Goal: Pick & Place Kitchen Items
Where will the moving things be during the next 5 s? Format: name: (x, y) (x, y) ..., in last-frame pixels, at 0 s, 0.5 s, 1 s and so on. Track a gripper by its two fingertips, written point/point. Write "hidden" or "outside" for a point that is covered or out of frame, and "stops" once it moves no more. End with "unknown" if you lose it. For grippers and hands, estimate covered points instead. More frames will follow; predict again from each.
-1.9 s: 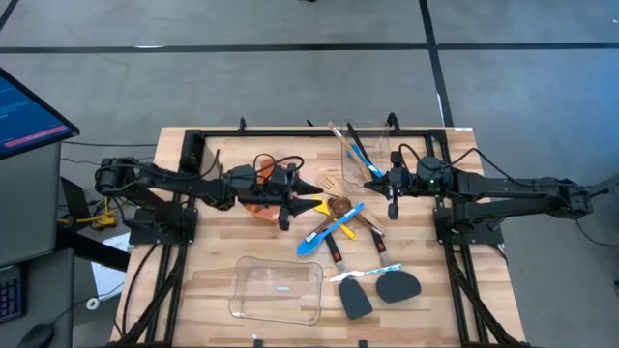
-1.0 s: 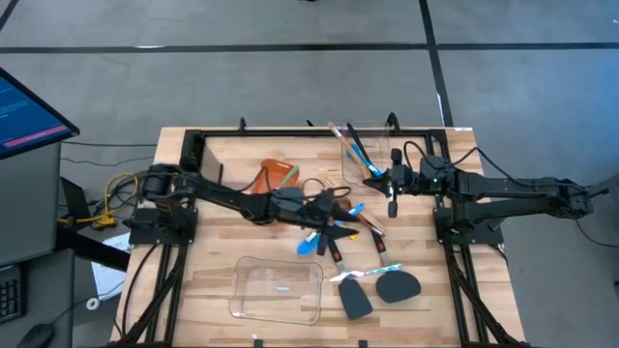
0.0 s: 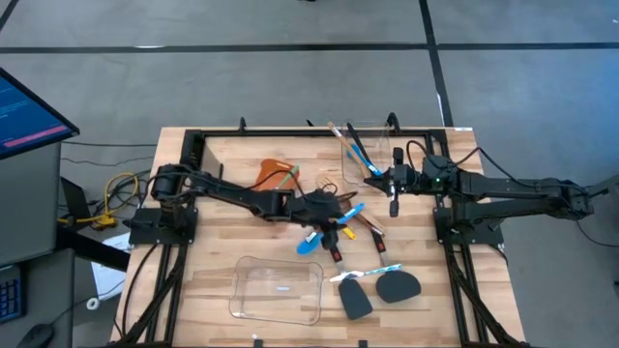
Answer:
robot's left gripper: (344, 218)/(347, 227) (325, 211)/(329, 219) (333, 210)/(337, 219) (362, 211)/(364, 220) (334, 211)/(338, 219) (321, 214)/(325, 222) (321, 214)/(325, 222) (321, 216)/(325, 225) (318, 219)/(322, 227) (319, 220)/(321, 224) (320, 219)/(321, 221)
robot's right gripper: (364, 180)/(364, 180) (364, 180)/(364, 180) (367, 180)/(367, 180) (378, 180)/(378, 180) stops

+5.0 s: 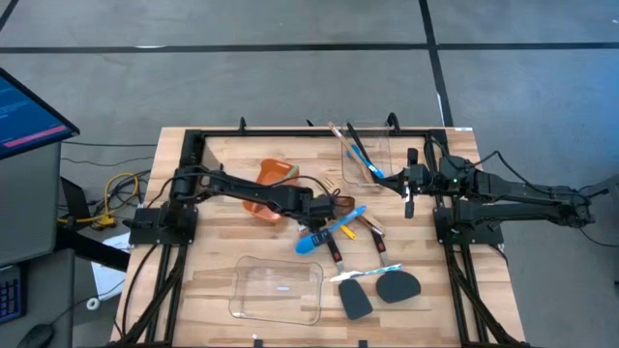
dark wooden spoon: (327, 213) (328, 195) (322, 176) (317, 172) (314, 170) (315, 171) (315, 171) (316, 172) (323, 170) (332, 164) (341, 158)
robot's left gripper: (320, 219)/(321, 221) (321, 191)/(321, 192) (315, 175)/(316, 176) (318, 168)/(319, 170) (318, 167)/(319, 169) (319, 169)/(319, 171) (319, 172)/(320, 173) (319, 173)/(320, 175) (319, 173)/(320, 175) (318, 171)/(319, 174) (304, 168)/(306, 172)
robot's right gripper: (378, 181)/(378, 181) (378, 181)/(378, 181) (378, 181)/(378, 181) (376, 177)/(376, 177) (349, 174)/(349, 173) (324, 177)/(327, 165) (310, 179)/(314, 163) (312, 174)/(314, 164) (313, 171)/(313, 168) (313, 172)/(313, 169) (329, 155)/(330, 153)

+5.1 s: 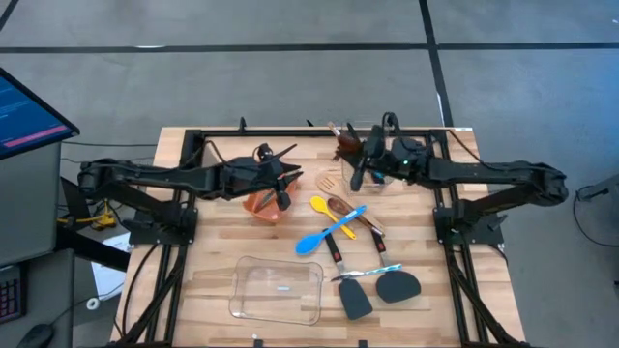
dark wooden spoon: (342, 157) (347, 157) (352, 158) (356, 159) (359, 160) stops
robot's left gripper: (301, 167)/(303, 171) (280, 160)/(282, 163) (267, 167)/(268, 169) stops
robot's right gripper: (336, 150)/(337, 148) (356, 136)/(357, 136) (352, 145)/(353, 144) (351, 153)/(353, 153) (358, 146)/(364, 143) (378, 154)/(380, 150) (387, 192)/(387, 189) (376, 222)/(376, 218) (361, 228)/(362, 225) (345, 225)/(346, 221) (335, 223)/(334, 218)

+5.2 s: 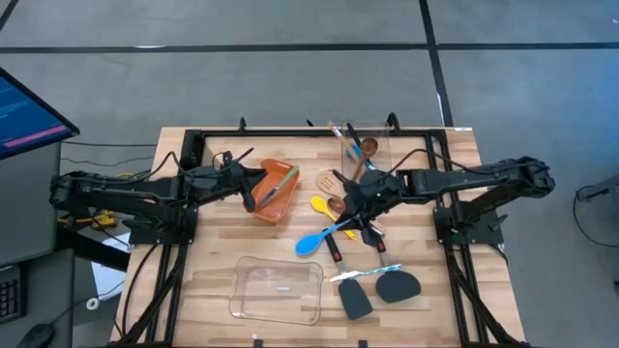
robot's right gripper: (337, 229)/(336, 224) (341, 233)/(340, 228) (345, 233)/(345, 229) (359, 250)/(359, 249) (375, 269)/(375, 269) (373, 265)/(373, 265) (379, 270)/(379, 270) (371, 264)/(371, 264) (370, 263)/(370, 263) (370, 267)/(371, 261) (370, 273)/(373, 258)

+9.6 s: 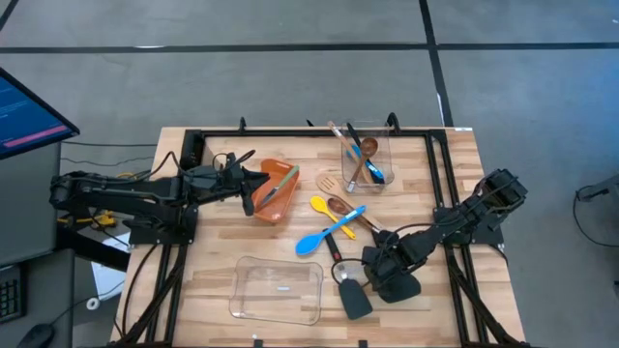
knife with blue patterned handle: (370, 274) (369, 274) (369, 271) (374, 248) (379, 217) (386, 204) (375, 206) (357, 191) (344, 185) (332, 186) (323, 188)
robot's left gripper: (269, 175)/(270, 177) (269, 175)/(270, 177) (269, 175)/(270, 177) (269, 175)/(270, 176) (269, 175)/(270, 176) (270, 173)/(270, 175) (276, 171)/(277, 172) (286, 170)/(287, 172) (295, 179)/(295, 179) (302, 181)/(302, 182) (307, 180)/(308, 188)
robot's right gripper: (374, 270)/(375, 264) (374, 270)/(375, 268) (371, 265)/(371, 263) (369, 242)/(369, 240) (373, 208)/(374, 206) (385, 199)/(386, 197) (370, 208)/(371, 206) (351, 189)/(351, 188) (340, 185)/(340, 183) (326, 186)/(326, 184) (314, 190)/(314, 188)

